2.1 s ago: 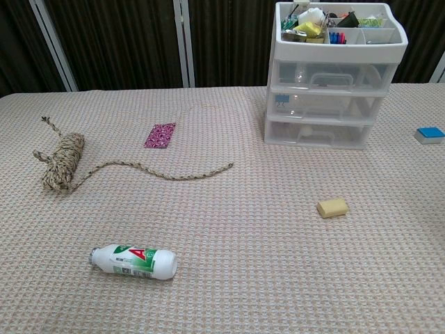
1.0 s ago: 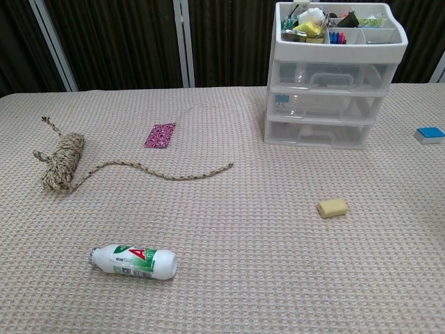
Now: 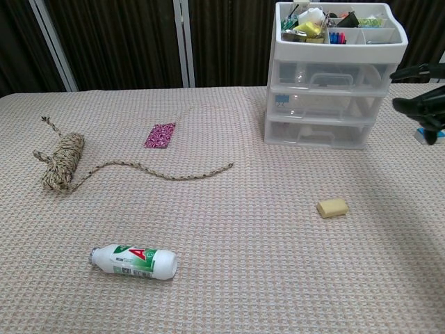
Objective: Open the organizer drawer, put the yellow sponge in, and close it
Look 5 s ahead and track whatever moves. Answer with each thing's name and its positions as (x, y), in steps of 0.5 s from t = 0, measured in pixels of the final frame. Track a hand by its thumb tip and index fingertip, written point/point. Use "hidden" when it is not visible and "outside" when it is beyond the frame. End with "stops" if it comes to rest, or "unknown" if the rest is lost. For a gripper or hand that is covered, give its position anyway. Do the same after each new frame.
five-fingered robot hand: (394, 102)/(391, 77) (314, 104)/(317, 90) (291, 99)/(298, 90) (302, 88)/(304, 86) (314, 85)/(310, 87) (314, 86)/(311, 89) (312, 87)/(308, 90) (313, 95)/(312, 98) (319, 100)/(319, 98) (331, 82)/(328, 65) (344, 77)/(341, 56)

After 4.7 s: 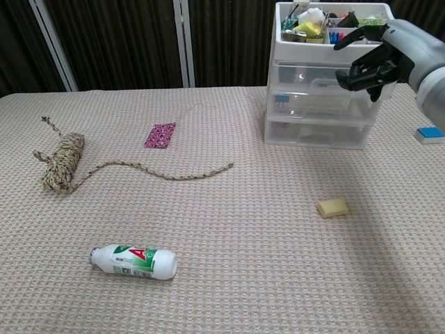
clear plastic organizer drawer: (334, 78) (334, 78) (335, 80) (338, 84) (341, 92) (341, 93) (343, 97) (346, 101) stops
five-fingered robot hand: (338, 72)/(335, 48) (348, 79)/(345, 61) (354, 85)/(350, 75) (362, 89)/(358, 83) (371, 96)/(366, 90) (374, 98)/(369, 93) (381, 111)/(379, 85) (387, 137)/(386, 89) (387, 196)/(375, 145) (376, 212)/(369, 173) (364, 219)/(361, 189)

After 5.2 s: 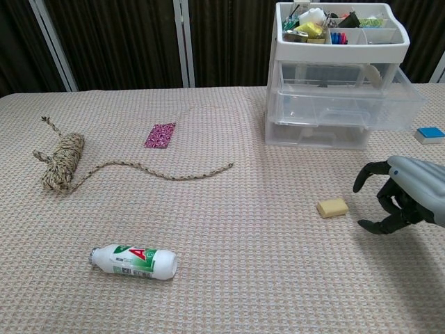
yellow sponge: (332, 208) (332, 208) (332, 210) (330, 207) (337, 169) (365, 61) (374, 42) (377, 91) (378, 116) stops
five-fingered robot hand: (359, 222)/(355, 191) (347, 220)/(344, 192) (341, 221)/(339, 200) (336, 217)/(337, 199) (343, 181)/(346, 162) (371, 75)/(377, 52) (381, 50)/(384, 31) (378, 55)/(377, 23) (393, 103)/(372, 46) (425, 175)/(370, 109) (414, 193)/(354, 138)

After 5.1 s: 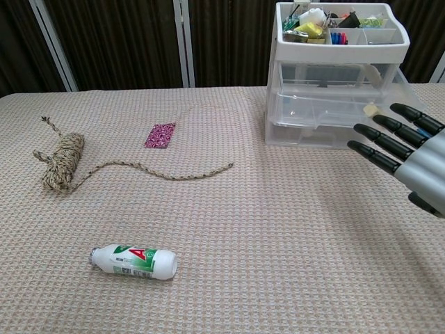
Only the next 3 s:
yellow sponge: (378, 115) (382, 109) (374, 95) (368, 85) (364, 79) stops
clear plastic organizer drawer: (346, 103) (348, 98) (340, 88) (336, 80) (333, 76) stops
five-fingered robot hand: (410, 196)/(348, 144) (392, 180)/(336, 128) (380, 163)/(327, 112) (375, 148)/(325, 98) (376, 140)/(330, 86) (379, 149)/(338, 82) outside

